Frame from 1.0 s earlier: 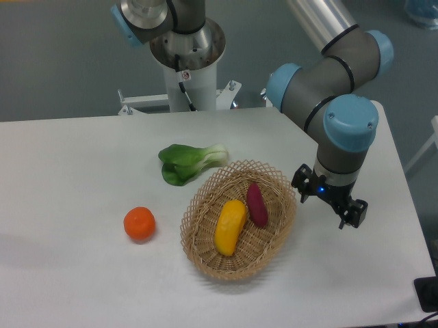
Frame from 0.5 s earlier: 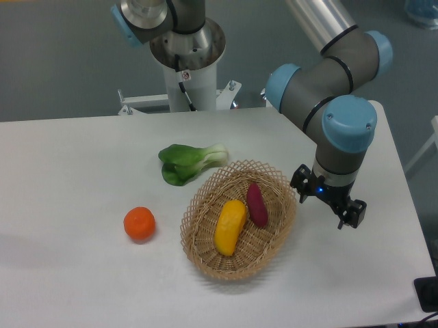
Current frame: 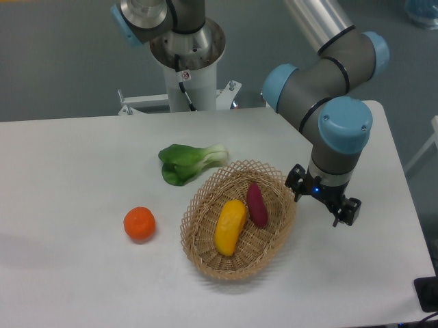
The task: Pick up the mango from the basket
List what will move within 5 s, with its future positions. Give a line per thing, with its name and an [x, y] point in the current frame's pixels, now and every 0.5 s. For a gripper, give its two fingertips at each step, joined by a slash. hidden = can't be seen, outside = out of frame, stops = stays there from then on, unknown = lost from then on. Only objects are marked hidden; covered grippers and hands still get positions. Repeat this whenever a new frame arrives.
yellow mango: [230, 228] [230, 228] [230, 228] [230, 228] [230, 228] [230, 228] [230, 227] [230, 226] [243, 225] [271, 220] [295, 216]
gripper: [336, 222]/[300, 199] [305, 222]/[271, 200] [265, 221]/[231, 203] [251, 232]/[216, 217] [238, 239]/[203, 225] [238, 241]/[204, 228] [239, 240]/[209, 229] [232, 238]/[216, 233] [243, 237]/[227, 231] [272, 231]/[254, 224] [302, 229]/[283, 220]

